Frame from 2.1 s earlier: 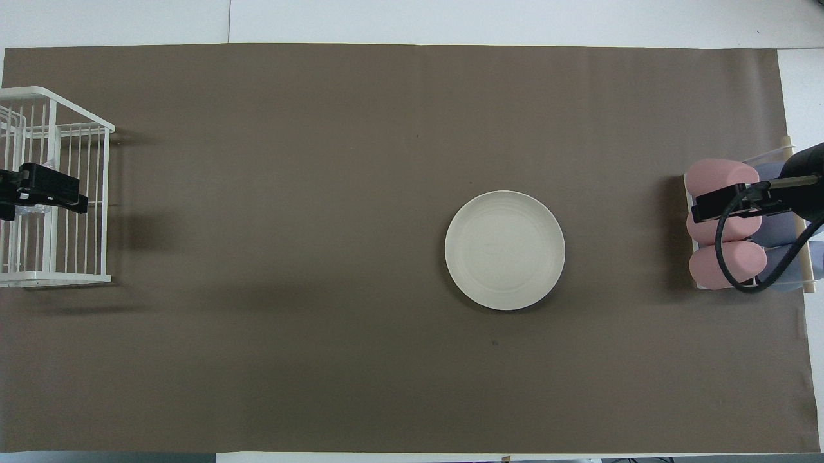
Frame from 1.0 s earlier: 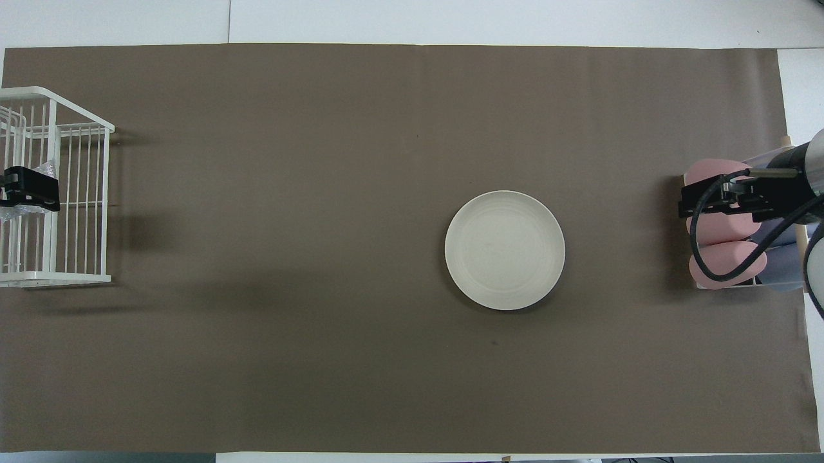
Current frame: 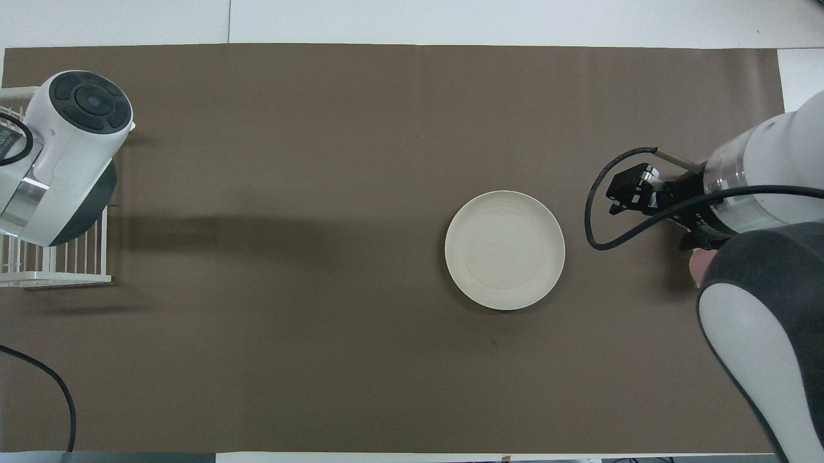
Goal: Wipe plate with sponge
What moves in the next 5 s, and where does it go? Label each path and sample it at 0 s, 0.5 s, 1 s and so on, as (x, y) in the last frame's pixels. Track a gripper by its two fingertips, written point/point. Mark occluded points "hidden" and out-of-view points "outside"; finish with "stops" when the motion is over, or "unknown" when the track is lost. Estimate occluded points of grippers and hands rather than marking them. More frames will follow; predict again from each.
silver mesh sponge: hidden hidden hidden hidden (42, 201) (76, 220) (130, 250) (203, 295) (253, 306) (274, 309) (279, 310)
robot's left gripper: (72, 182)/outside (72, 186)/(1, 184) (52, 189)/(16, 188) (34, 188)/(30, 188) (36, 182)/(33, 184) (56, 206)/(54, 208) (113, 238)/(112, 240) (184, 287)/(184, 288) (235, 302)/(235, 303) (261, 306)/(262, 306) (261, 305)/(261, 306)
robot's right gripper: (680, 239)/(616, 207) (630, 250)/(577, 200) (603, 251)/(559, 192) (516, 240)/(480, 178) (497, 263)/(459, 201) (476, 268)/(447, 201) (397, 283)/(383, 214) (385, 290)/(374, 220) (326, 308)/(329, 237) (292, 336)/(296, 266) (299, 343)/(304, 273)

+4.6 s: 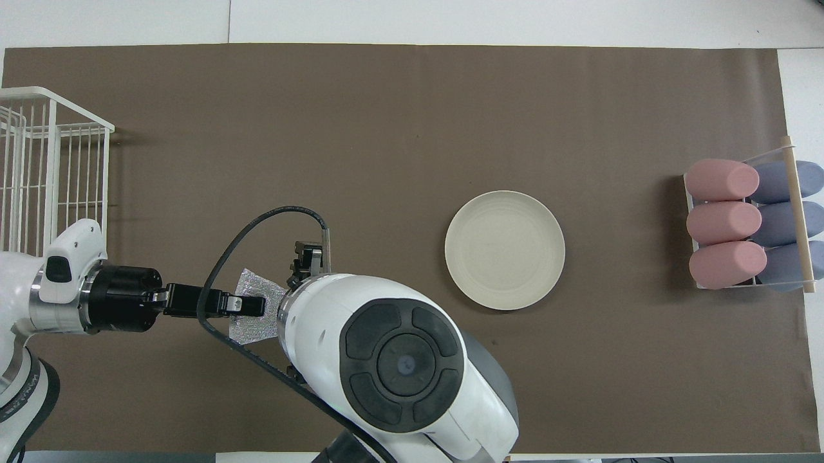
silver mesh sponge: (279, 310) (279, 310) (278, 311) (283, 314) (321, 302) (428, 281) (490, 284) (525, 272) (512, 269) (476, 273) (515, 257)
robot's left gripper: (261, 306)/(262, 306) (261, 305)/(261, 306) (261, 305)/(261, 306) (267, 310)/(267, 310) (266, 317)/(264, 319) (206, 300)/(194, 305) (159, 286)/(131, 295) (156, 290)/(123, 300) (155, 287)/(121, 297) (159, 284)/(124, 295) (163, 283)/(127, 294)
robot's right gripper: (293, 338)/(298, 269) (300, 343)/(304, 274) (288, 338)/(290, 290) (292, 318)/(292, 309) (316, 311)/(315, 304) (438, 269)/(435, 263) (496, 277)/(493, 273) (530, 260)/(527, 257) (531, 256)/(528, 252) (477, 266)/(474, 262) (522, 243)/(519, 239)

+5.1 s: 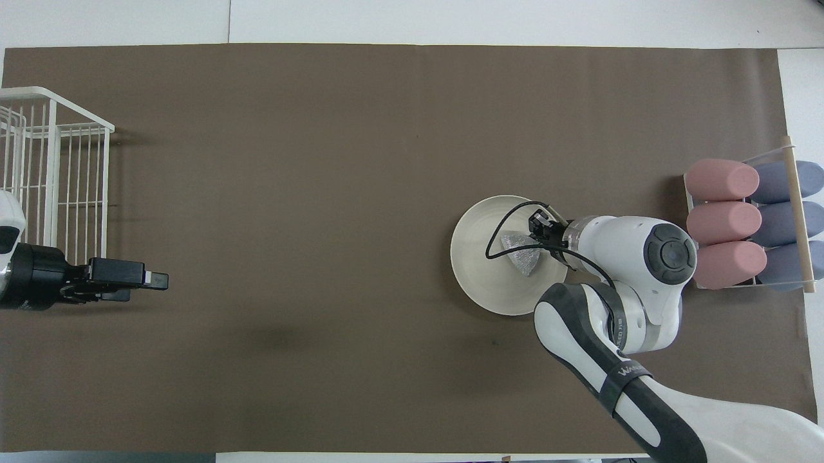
silver mesh sponge: (528, 252) (502, 258) (474, 268) (459, 268) (462, 283) (454, 291) (452, 292) stops
robot's left gripper: (163, 282)/(128, 293) (165, 281)/(129, 292) (165, 280)/(129, 292) (167, 280)/(130, 293) (180, 265)/(152, 282) (204, 252)/(196, 276) (297, 275)/(287, 296) (407, 287)/(388, 306) (435, 300)/(411, 313) (442, 288)/(423, 297) (453, 289)/(449, 290)
robot's right gripper: (535, 238)/(532, 234) (511, 246)/(508, 242) (479, 261)/(476, 257) (469, 257)/(466, 252) (486, 277)/(483, 271) (461, 287)/(458, 280) stops

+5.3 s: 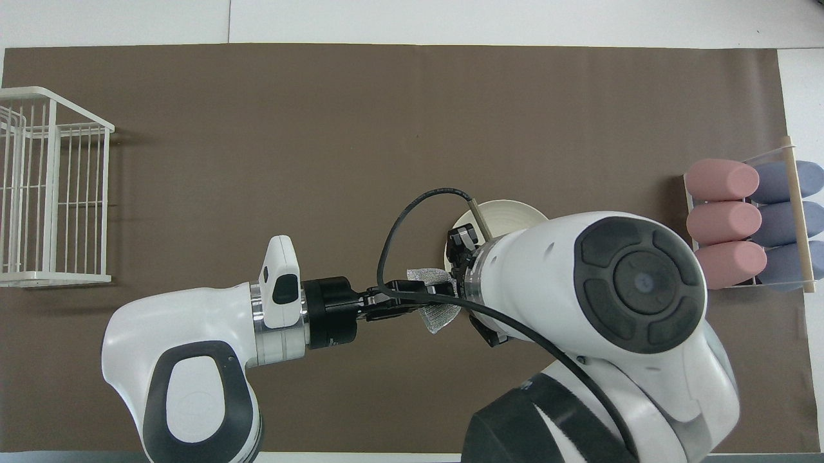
silver mesh sponge: (447, 296) (432, 294) (380, 283) (291, 285) (169, 302) (91, 305) hidden hidden hidden hidden (23, 208)
robot's left gripper: (452, 289)/(449, 290) (446, 291)/(444, 292) (392, 274)/(390, 276) (278, 281)/(276, 282) (164, 303)/(161, 303) (60, 298)/(54, 298) outside outside outside (13, 204)/(8, 203) (27, 206)/(22, 205)
robot's right gripper: (461, 292)/(454, 274) (488, 305)/(450, 251) (608, 237)/(550, 207) (674, 207)/(613, 200) (725, 210)/(659, 213) (730, 208)/(663, 212) (740, 208)/(672, 212) (757, 201)/(688, 203) (801, 181)/(731, 185) (815, 182)/(744, 186) (815, 182)/(744, 186)

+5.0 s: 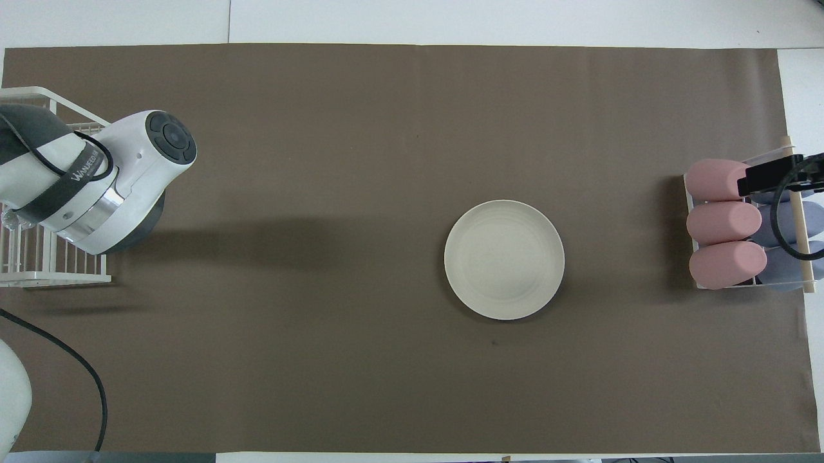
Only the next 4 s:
robot's left gripper: (26, 206)/(21, 205) (41, 203)/(26, 202) (70, 200)/(4, 201) (78, 192)/(7, 199) (66, 194)/outside (63, 229)/outside (90, 230)/(20, 253) (89, 221)/(19, 243) (88, 212)/(17, 230)

